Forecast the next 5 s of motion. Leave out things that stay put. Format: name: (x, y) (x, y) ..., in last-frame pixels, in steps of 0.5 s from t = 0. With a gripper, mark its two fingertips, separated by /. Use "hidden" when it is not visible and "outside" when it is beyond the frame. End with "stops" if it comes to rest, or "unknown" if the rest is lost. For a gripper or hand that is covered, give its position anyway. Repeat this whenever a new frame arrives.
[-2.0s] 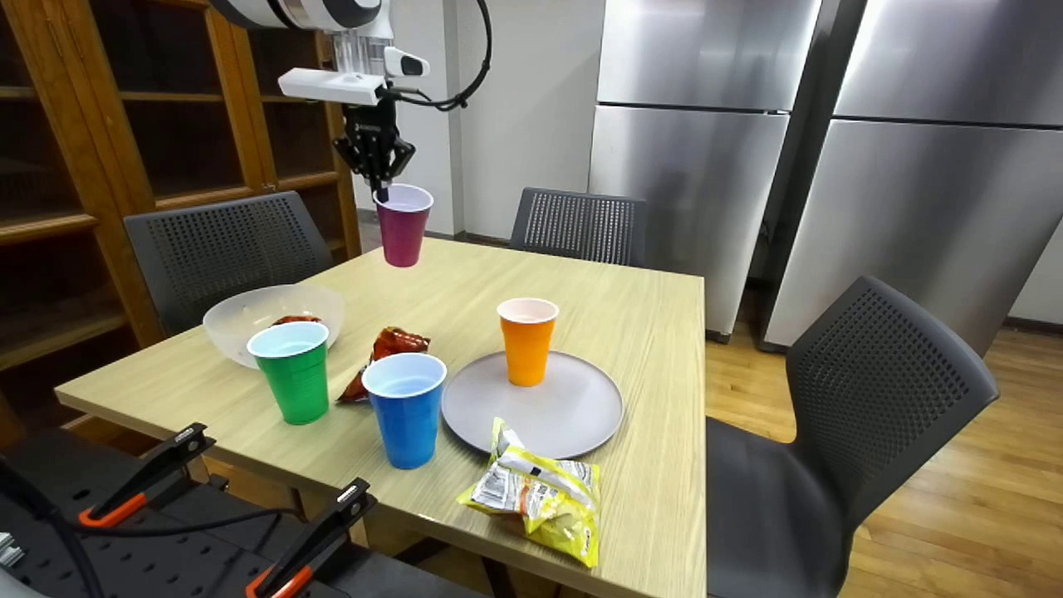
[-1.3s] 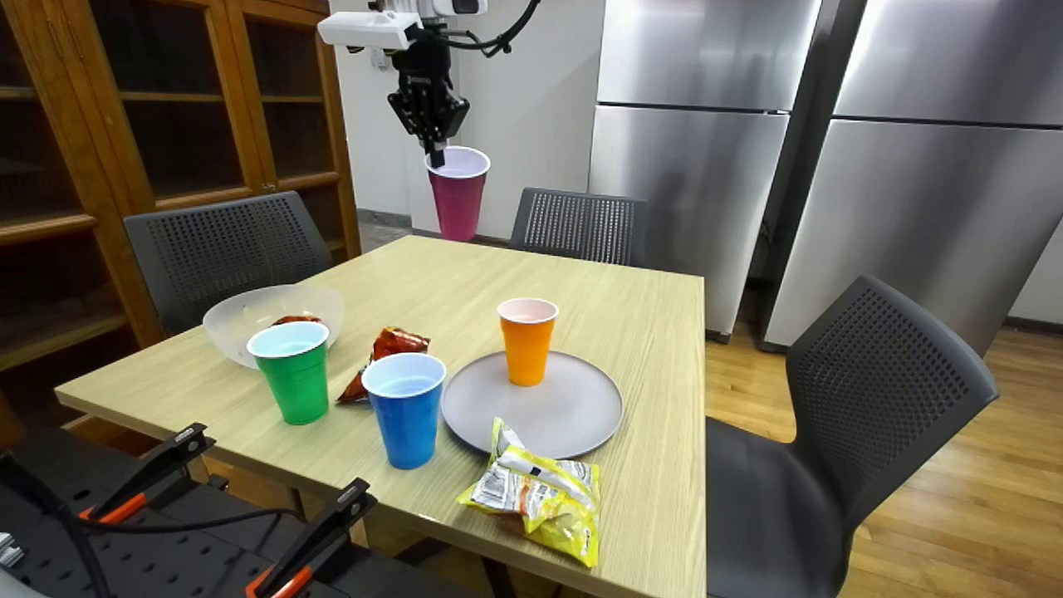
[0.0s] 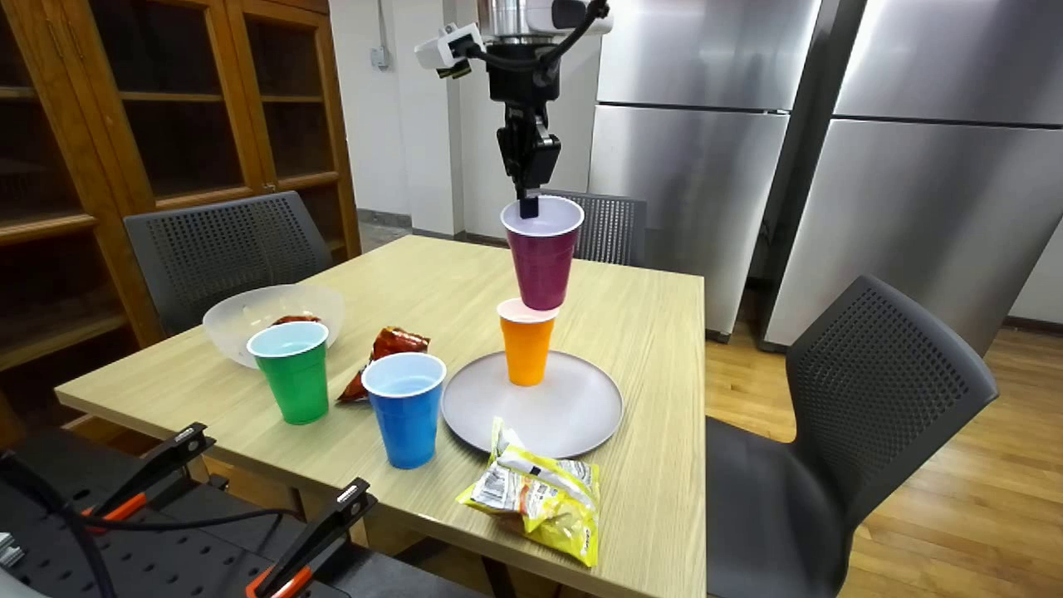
purple plastic cup: (543, 251) (552, 271) (561, 291) (570, 310) (581, 325) (590, 340) (593, 352) (593, 360) stops
gripper: (531, 218)/(529, 217) (540, 245)/(538, 244) (551, 262)/(550, 261) (564, 274)/(563, 273) (575, 290)/(574, 289) (588, 309)/(587, 308) (589, 321)/(588, 320) (592, 329)/(591, 328) (592, 333)/(591, 332) (589, 334)/(585, 329) (599, 317)/(588, 302)

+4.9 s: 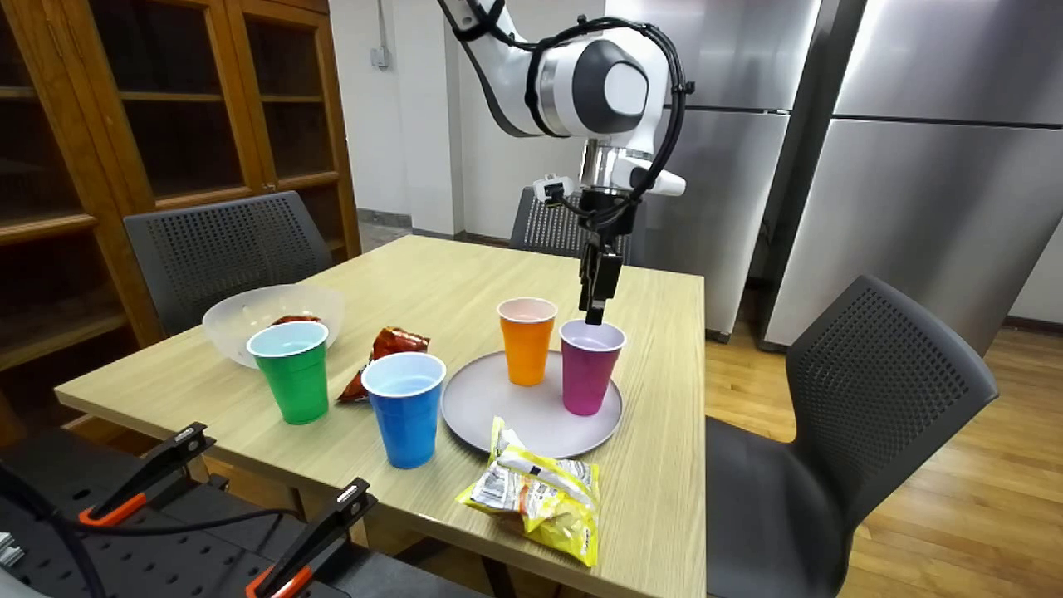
gripper: (595, 326)/(586, 314) (605, 274)/(589, 258) (552, 232)/(526, 220) (478, 236)/(440, 225) (439, 259)/(389, 250) (421, 280)/(365, 271) (411, 293)/(356, 285) (401, 317)/(351, 309) (402, 334)/(356, 326) (401, 343)/(355, 335) (396, 349)/(364, 343)

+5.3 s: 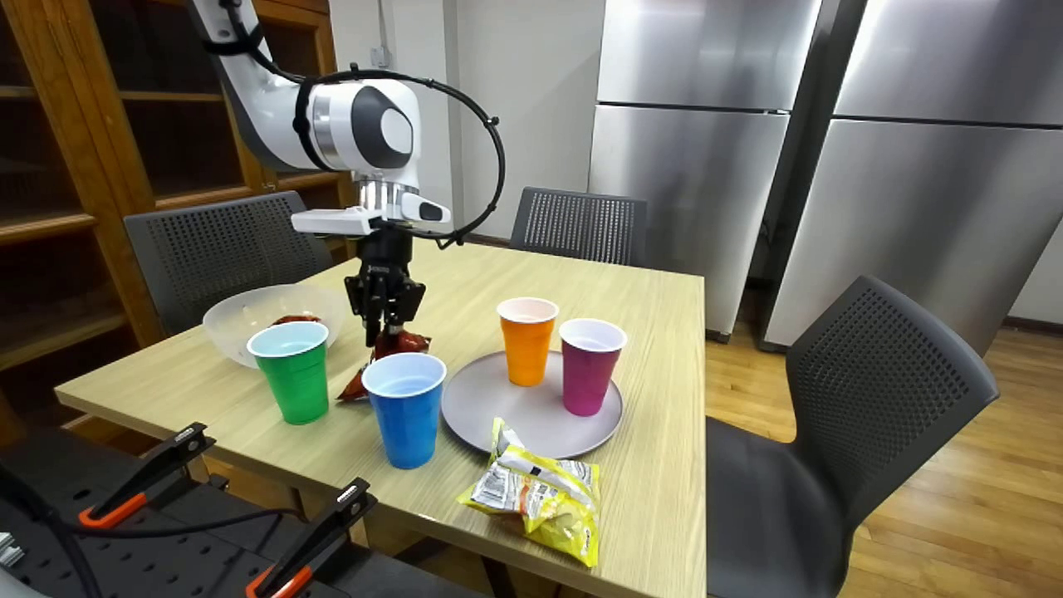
red chip bag: (385, 365) (391, 359) (397, 334) (380, 289) (355, 265) (316, 270) (278, 275) (269, 299) stops
gripper: (391, 349)/(374, 346) (387, 344)/(386, 344) (388, 318)/(388, 318) (377, 270)/(377, 270) (346, 240)/(345, 240) (298, 237)/(298, 237) (260, 254)/(260, 254) (257, 281)/(256, 281) (252, 292)/(252, 292) (253, 294)/(248, 295) (261, 283)/(231, 287)

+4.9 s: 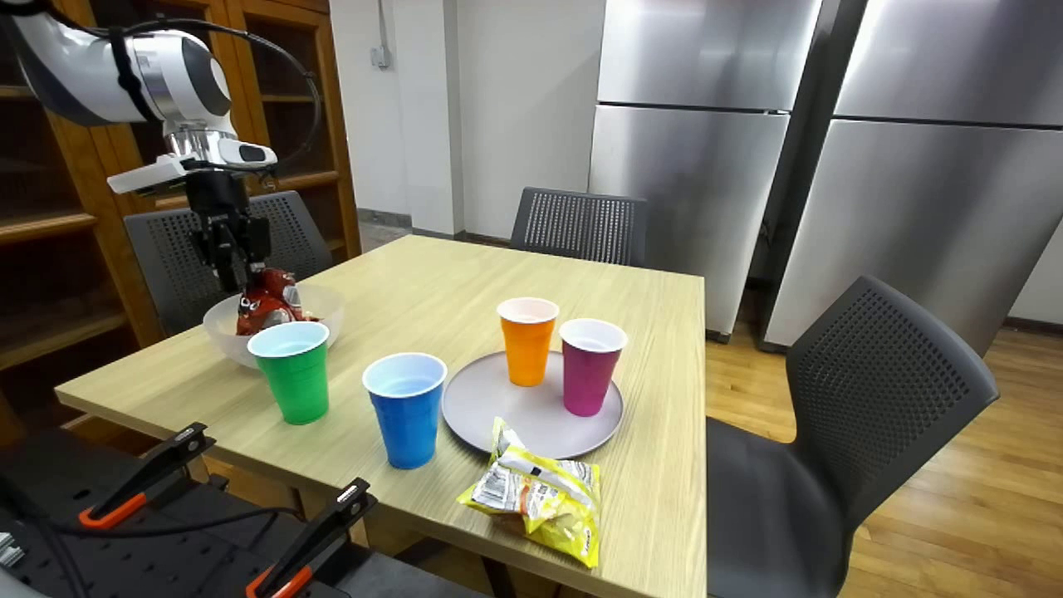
gripper: (260, 286)/(233, 290) (264, 259)/(221, 265) (269, 246)/(227, 248) (284, 238)/(245, 236) (307, 236)/(270, 230) (351, 235)/(312, 228) (394, 246)/(355, 237) (406, 273)/(367, 259) (406, 306)/(369, 287) (404, 343)/(369, 322) (405, 375)/(370, 352)

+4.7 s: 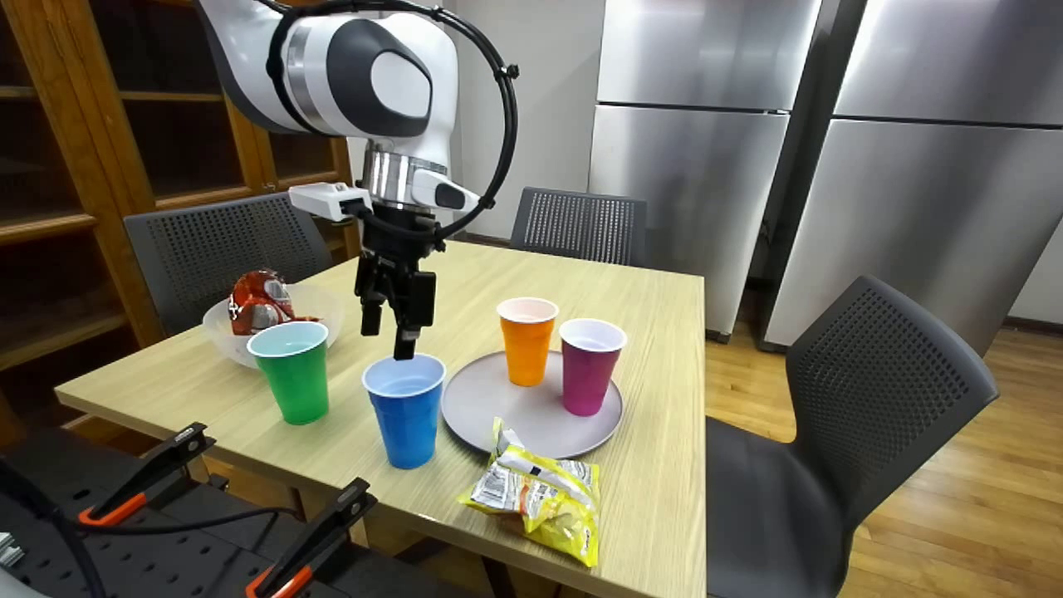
blue plastic cup: (405, 409) (405, 409) (405, 409) (411, 405) (419, 389) (440, 361) (470, 337) (500, 336) (517, 353) (537, 372) (542, 385)
gripper: (404, 358)/(369, 336) (404, 386)/(371, 364) (396, 389)/(381, 379) (391, 383)/(390, 382) (401, 368)/(400, 367) (419, 340)/(417, 339) (452, 315)/(451, 314) (483, 315)/(481, 314) (498, 332)/(496, 332) (519, 351)/(517, 350) (524, 364)/(522, 363)

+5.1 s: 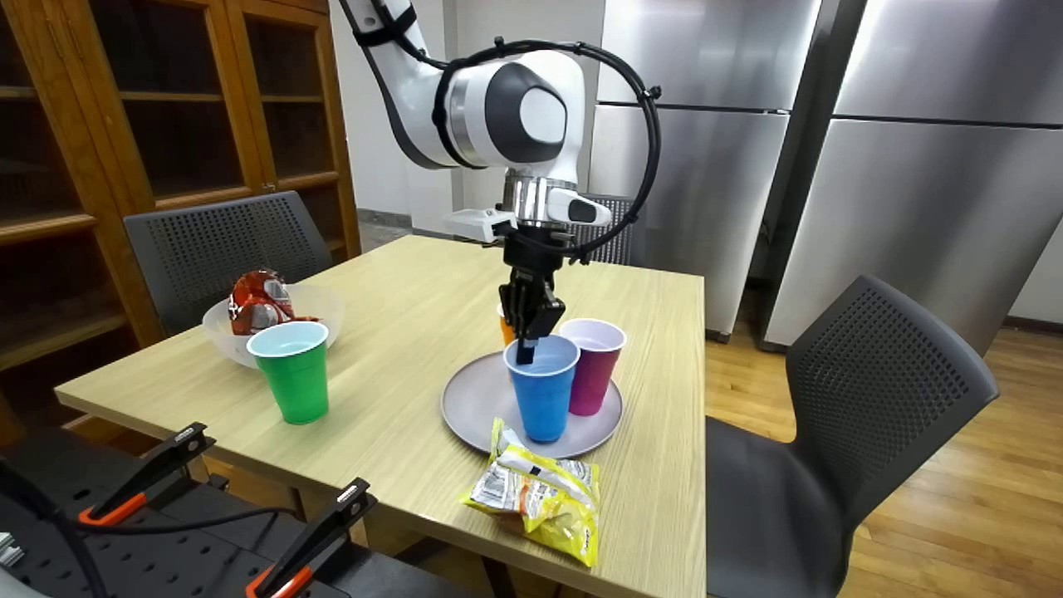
gripper: (524, 365)/(523, 364) (528, 372)/(520, 367) (539, 372)/(511, 356) (541, 358)/(506, 339) (527, 333)/(490, 317) (466, 307)/(431, 294) (375, 302)/(344, 292) (307, 314)/(277, 304) (259, 318)/(233, 308) (256, 315)/(233, 304) (268, 325)/(245, 314)

